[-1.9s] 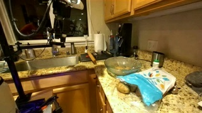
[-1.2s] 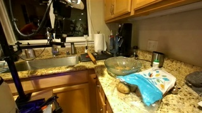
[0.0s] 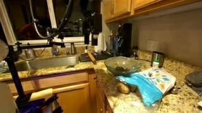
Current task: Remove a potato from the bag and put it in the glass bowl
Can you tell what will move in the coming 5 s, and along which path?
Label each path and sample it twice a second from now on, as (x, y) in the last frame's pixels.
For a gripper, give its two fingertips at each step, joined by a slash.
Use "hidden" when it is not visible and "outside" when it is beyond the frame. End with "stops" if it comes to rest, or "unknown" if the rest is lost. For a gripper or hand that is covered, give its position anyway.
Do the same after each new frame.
gripper: (95, 45)/(88, 44) (96, 45)/(89, 44) (98, 56)/(90, 53) (93, 70)/(87, 65) (95, 83)/(89, 76) (103, 92)/(96, 84) (110, 102)/(103, 91) (116, 101)/(109, 91) (119, 102)/(112, 91) (123, 101)/(115, 91) (128, 97)/(120, 86)

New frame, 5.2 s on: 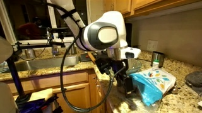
gripper: (128, 96)/(120, 86) (128, 99)/(120, 89) (132, 94)/(124, 85) (130, 93)/(124, 83) (129, 92)/(124, 82) (129, 91)/(124, 81) (131, 89)/(126, 79) (131, 90)/(126, 79) (129, 90)/(125, 80) (128, 91)/(124, 80) (128, 95)/(124, 84)

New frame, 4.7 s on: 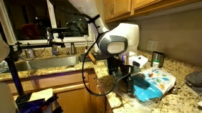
brown potato: (123, 88) (123, 89) (123, 90) (124, 91) (124, 91) (125, 88) (126, 81) (127, 71) (127, 62) (126, 58) (125, 54)
gripper: (128, 92)/(124, 81) (127, 96)/(124, 85) (128, 98)/(125, 89) (129, 97)/(127, 92) (130, 97)/(128, 92) (133, 93)/(131, 88) (134, 87)/(131, 83) (137, 74)/(133, 71) (135, 62)/(130, 61) (131, 54)/(126, 53) (128, 53)/(122, 52)

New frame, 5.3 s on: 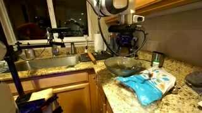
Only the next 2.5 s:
brown potato: (124, 51) (124, 55) (123, 59) (121, 63) (120, 65) (120, 67)
gripper: (130, 54)/(123, 53) (130, 56)/(125, 56) (128, 61)/(122, 60) (125, 65)/(120, 64) (124, 67)/(119, 66) (127, 67)/(117, 64)

